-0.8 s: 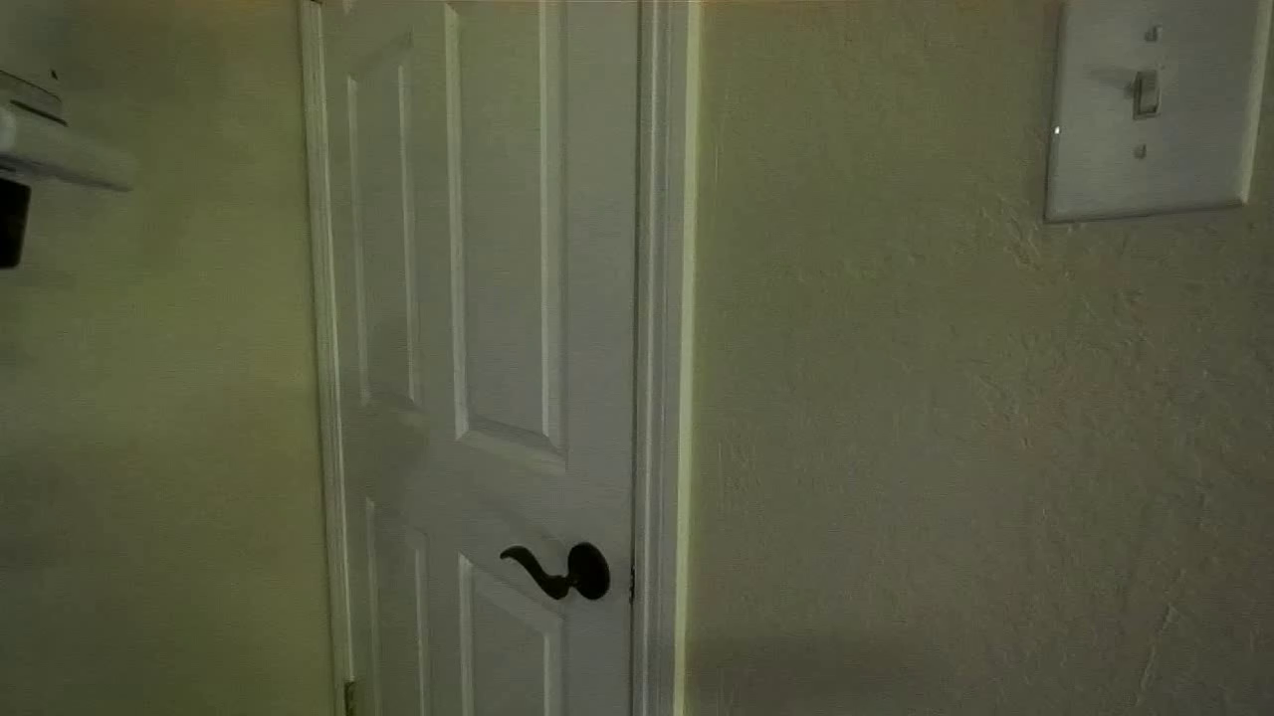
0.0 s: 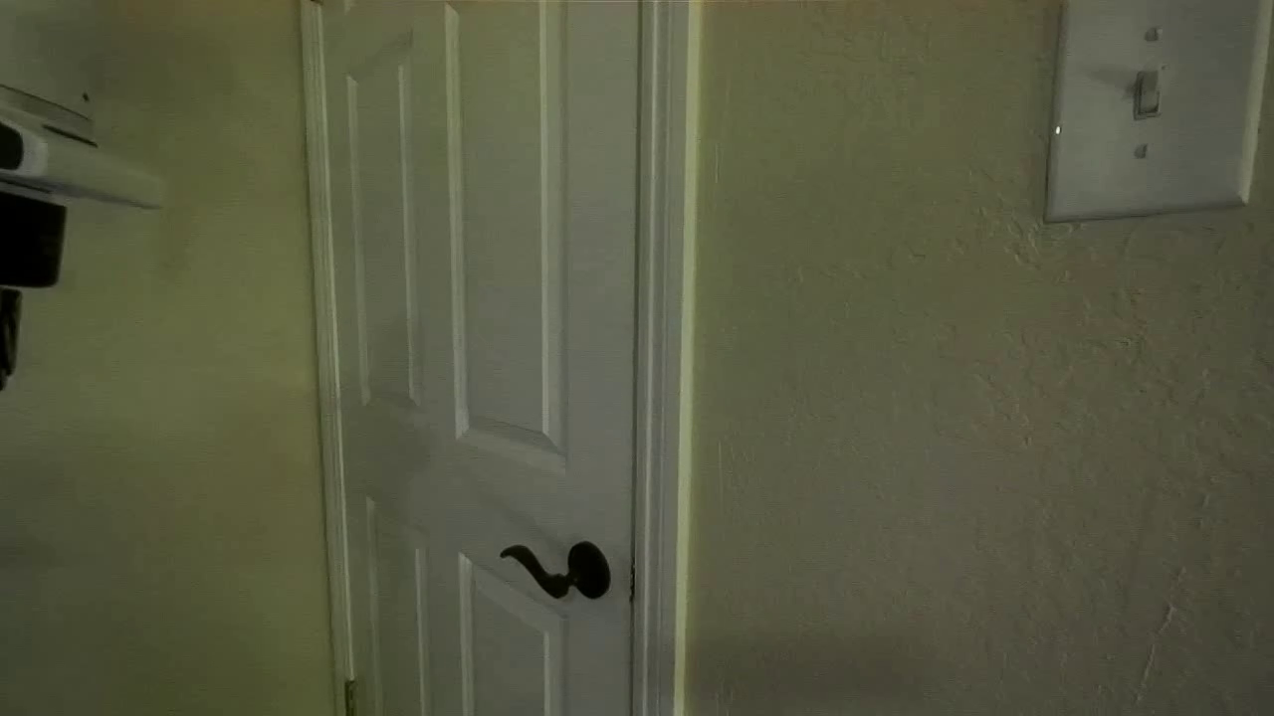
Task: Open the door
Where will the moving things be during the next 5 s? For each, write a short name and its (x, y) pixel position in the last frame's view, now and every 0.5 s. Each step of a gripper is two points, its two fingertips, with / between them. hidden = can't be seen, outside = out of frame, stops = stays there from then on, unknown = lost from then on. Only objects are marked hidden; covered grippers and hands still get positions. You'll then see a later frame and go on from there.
gripper: outside (182, 539)/(223, 481) (363, 535)/(396, 476) (364, 538)/(397, 479) (392, 568)/(423, 508) (431, 575)/(460, 517) (480, 585)/(506, 528) (515, 571)/(529, 541) (518, 572)/(528, 549) (517, 578)/(528, 557) (525, 629)/(533, 612)

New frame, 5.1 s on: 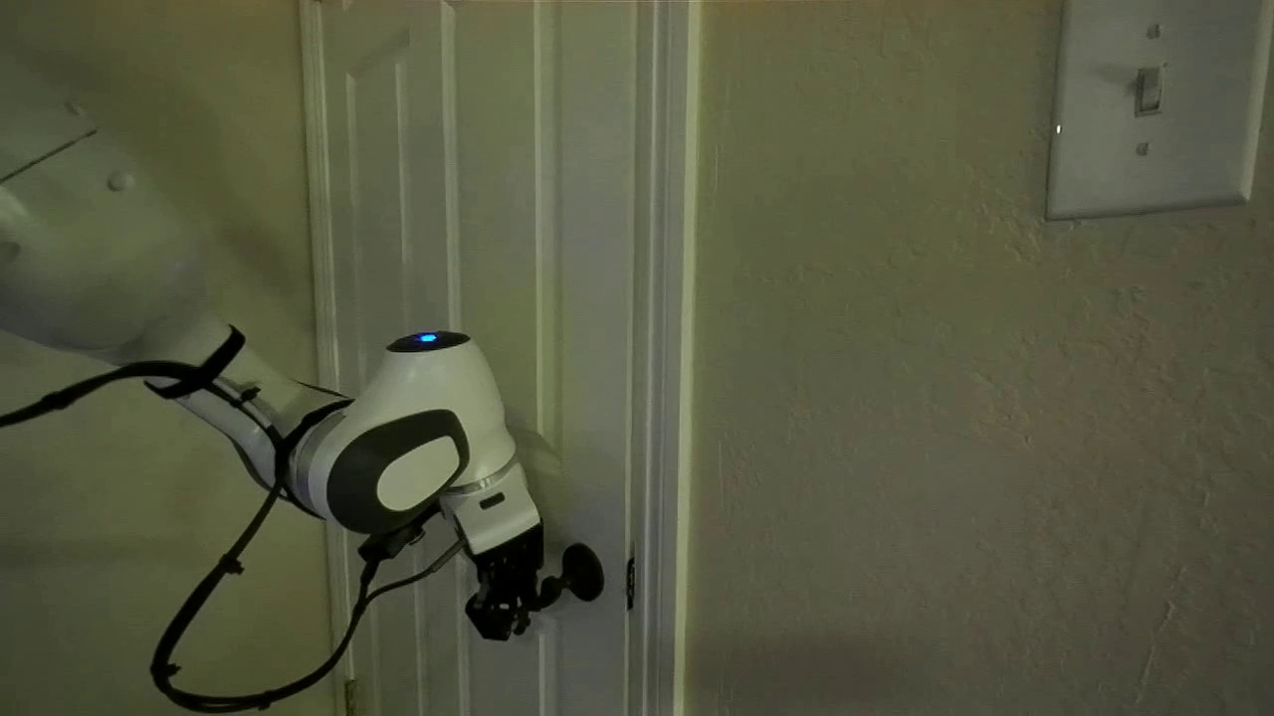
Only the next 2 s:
white panelled door with black lever handle: (482, 358) (455, 358) (428, 358) (317, 358) (295, 358)
gripper: (524, 630)/(533, 612) (494, 637)/(504, 618) (385, 641)/(395, 626) (211, 640)/(220, 629) (56, 585)/(98, 542)

